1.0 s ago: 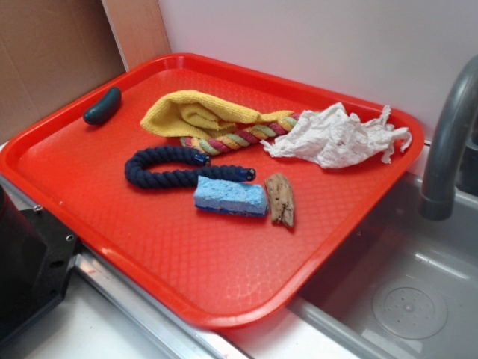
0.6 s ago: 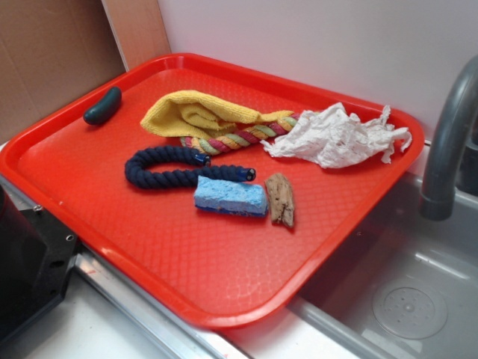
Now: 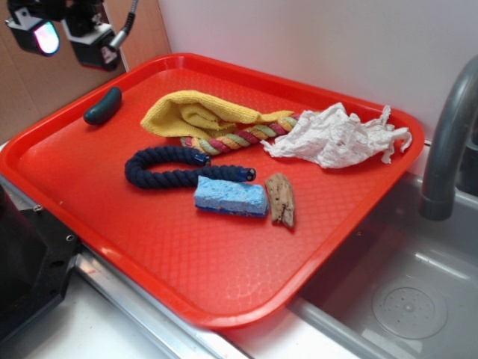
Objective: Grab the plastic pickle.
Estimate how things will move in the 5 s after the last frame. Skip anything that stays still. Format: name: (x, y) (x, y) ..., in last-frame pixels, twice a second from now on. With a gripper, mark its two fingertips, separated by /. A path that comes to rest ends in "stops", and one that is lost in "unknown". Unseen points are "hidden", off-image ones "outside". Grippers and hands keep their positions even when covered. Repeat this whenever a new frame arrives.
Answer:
dark green plastic pickle: (103, 106) (103, 106) (105, 105) (110, 105) stops
robot's right gripper: (51, 53)/(100, 63) (91, 95)/(130, 102) (94, 108)/(134, 107) (98, 112)/(140, 115) (87, 69)/(109, 71) (66, 25)/(83, 26) (54, 13)/(98, 17) (50, 44)/(106, 45) (84, 75)/(131, 59) (88, 107)/(121, 83) (103, 118)/(132, 99)

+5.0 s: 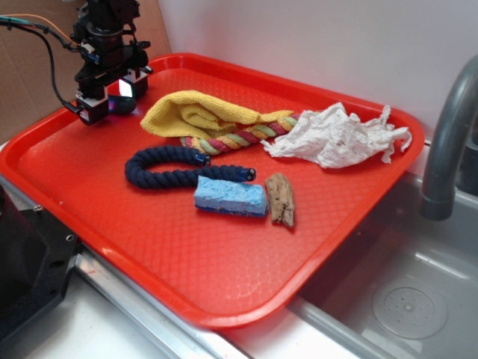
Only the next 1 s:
dark green plastic pickle: (113, 104) (83, 67) (55, 8)
robot's right gripper: (103, 118)/(132, 99) (86, 91)/(115, 79) (62, 19)/(98, 14)

